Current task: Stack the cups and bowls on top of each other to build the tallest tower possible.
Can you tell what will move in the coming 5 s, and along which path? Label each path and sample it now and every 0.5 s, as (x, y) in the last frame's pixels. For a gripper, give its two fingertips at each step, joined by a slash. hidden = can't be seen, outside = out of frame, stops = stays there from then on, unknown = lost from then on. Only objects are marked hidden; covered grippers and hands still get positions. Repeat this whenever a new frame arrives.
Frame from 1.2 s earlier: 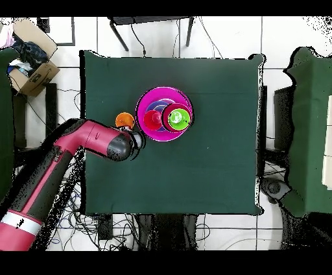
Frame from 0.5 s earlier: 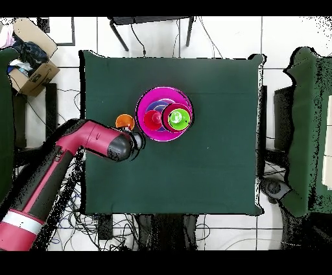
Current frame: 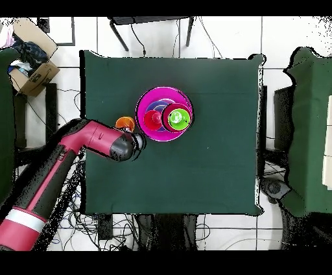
orange cup: (125, 125) (124, 124) (123, 125) (114, 134) (96, 144) (91, 140) (113, 121) (139, 105) hidden hidden (189, 97)
gripper: (129, 141)/(127, 132) (126, 134)/(126, 134) (126, 134)/(126, 134) (118, 143)/(118, 143) (95, 158)/(95, 158) (91, 155)/(91, 155) (106, 137)/(106, 137) (134, 116)/(134, 116) (153, 105)/(153, 105) (164, 97)/(164, 97) (170, 96)/(170, 96)

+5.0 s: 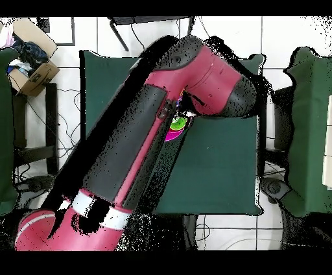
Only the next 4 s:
gripper: (172, 97)/(172, 97) (185, 105)/(185, 105) (193, 108)/(193, 108) (191, 104)/(191, 104) (177, 107)/(177, 107) (185, 113)/(185, 113) (191, 121)/(191, 121) (186, 123)/(186, 123) (183, 121)/(183, 121)

